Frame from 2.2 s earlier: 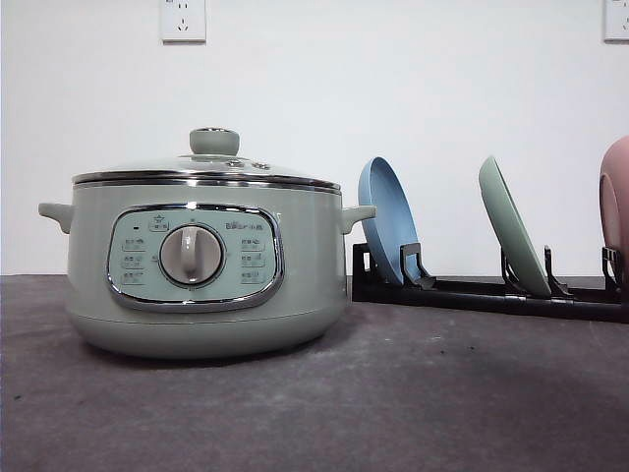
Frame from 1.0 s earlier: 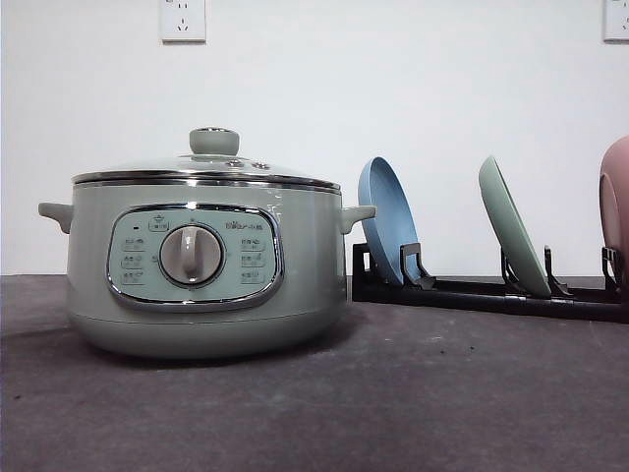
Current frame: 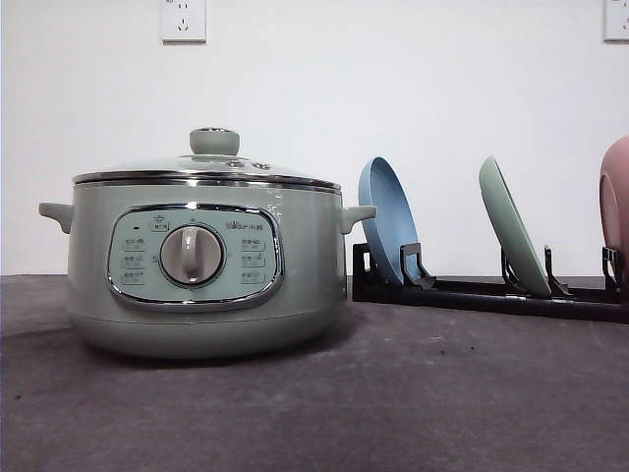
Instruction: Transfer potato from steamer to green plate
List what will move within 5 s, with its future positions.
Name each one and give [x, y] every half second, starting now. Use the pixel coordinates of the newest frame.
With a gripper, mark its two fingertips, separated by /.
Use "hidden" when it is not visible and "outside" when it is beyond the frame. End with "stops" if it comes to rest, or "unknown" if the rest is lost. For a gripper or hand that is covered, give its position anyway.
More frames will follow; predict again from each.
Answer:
green plate: [515, 227] [515, 227] [515, 227] [515, 227] [515, 227] [515, 227] [514, 228] [511, 180] [523, 110] [531, 117] [516, 219]
right gripper: outside outside [510, 29]/[569, 57] [474, 124]/[528, 142] [470, 163]/[511, 174] [477, 175]/[504, 180] [479, 179]/[500, 178] [475, 131]/[493, 128] [480, 59]/[496, 53] [479, 72]/[493, 59] [468, 197]/[479, 179]

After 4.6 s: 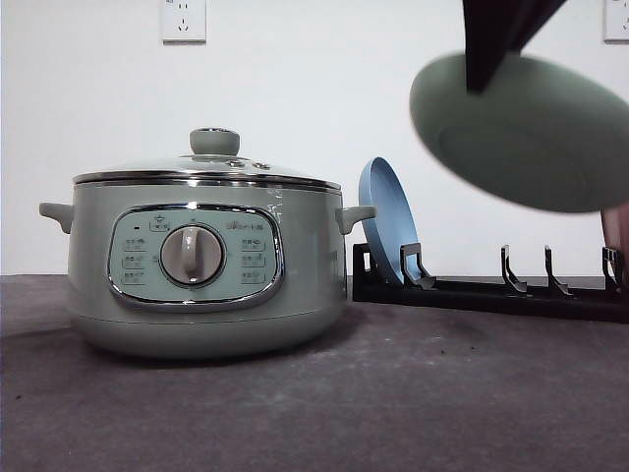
green plate: [529, 133] [511, 251] [498, 338] [491, 373] [488, 382] stops
right gripper: [475, 91]/[489, 77] [466, 235]/[476, 216] [451, 364]/[459, 340] [428, 423]/[439, 396] [387, 264]/[413, 254] [367, 59]/[394, 74] [375, 0]/[396, 26] stops

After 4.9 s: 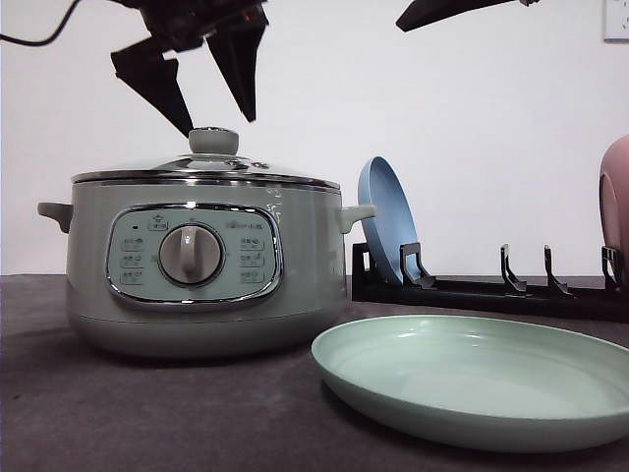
glass steamer lid: [207, 165] [207, 165] [207, 165] [207, 165] [194, 135] [181, 105] [77, 101] [35, 102] [20, 102] stops
left gripper: [191, 137]/[252, 121] [191, 142]/[246, 131] [192, 148]/[240, 141] [193, 153]/[235, 150] [178, 119]/[221, 115] [164, 84]/[206, 79] [61, 77]/[105, 76] [19, 77]/[65, 78] [2, 78]/[49, 79] stops
right gripper: [379, 0]/[400, 28] [379, 0]/[400, 28] [379, 0]/[400, 28] [379, 0]/[400, 28] [378, 0]/[399, 27] [378, 0]/[398, 26] [378, 0]/[403, 31] [344, 0]/[377, 38] [290, 21]/[333, 61] [205, 125]/[261, 145] [182, 206]/[238, 208]

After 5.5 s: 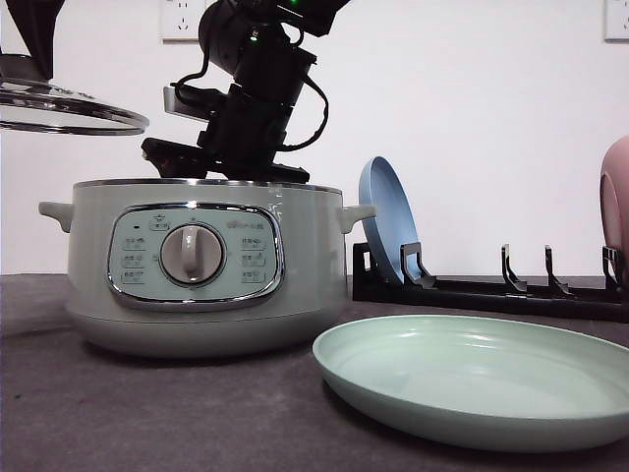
glass steamer lid: [20, 102] [20, 102] [20, 102] [20, 102] [41, 101] [67, 100] [110, 96] [162, 89] [184, 85] [200, 104] [205, 135]
orange-brown potato: hidden hidden hidden [268, 61] [342, 113] [435, 177] [497, 268] [503, 348] [498, 351] stops
left gripper: [2, 78]/[49, 79] [2, 78]/[49, 79] [2, 78]/[50, 79] [3, 78]/[50, 79] [24, 76]/[71, 77] [49, 73]/[97, 74] [90, 65]/[138, 65] [137, 53]/[186, 51] [159, 48]/[207, 46] [176, 69]/[223, 66] [186, 106]/[232, 103]
right gripper: [178, 246]/[236, 251] [193, 261]/[234, 264] [213, 172]/[260, 172] [233, 83]/[287, 80] [305, 115]/[366, 111] [390, 178]/[458, 173] [447, 266]/[518, 258] [448, 343]/[531, 338] [430, 301]/[532, 310] [436, 184]/[534, 206] [467, 113]/[561, 136]

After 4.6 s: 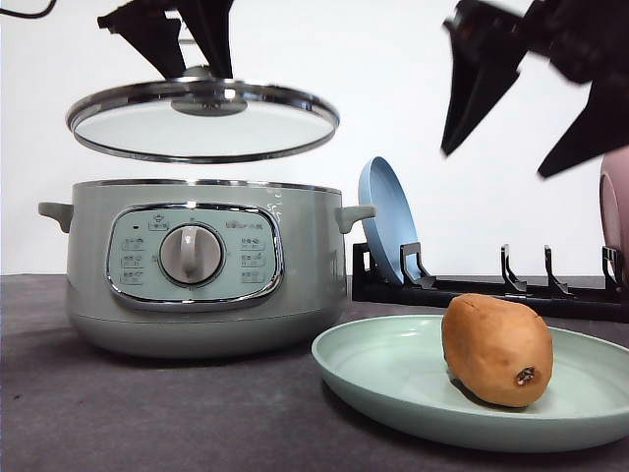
glass steamer lid: [203, 118] [205, 141] [208, 153] [209, 159] [210, 164] stops
left gripper: [180, 84]/[227, 82] [189, 114]/[234, 111] [193, 131]/[237, 128] [194, 141]/[237, 138] [196, 151]/[238, 147] [196, 142]/[244, 134] [176, 74]/[230, 56] outside outside outside outside
right gripper: [445, 153]/[543, 176] [475, 98]/[568, 121] [476, 99]/[569, 122] [476, 100]/[569, 121] [476, 100]/[568, 121] [473, 99]/[565, 121] [464, 97]/[554, 124] [440, 79]/[522, 139] [425, 15]/[486, 117] [424, 0]/[479, 111] [426, 0]/[480, 111]

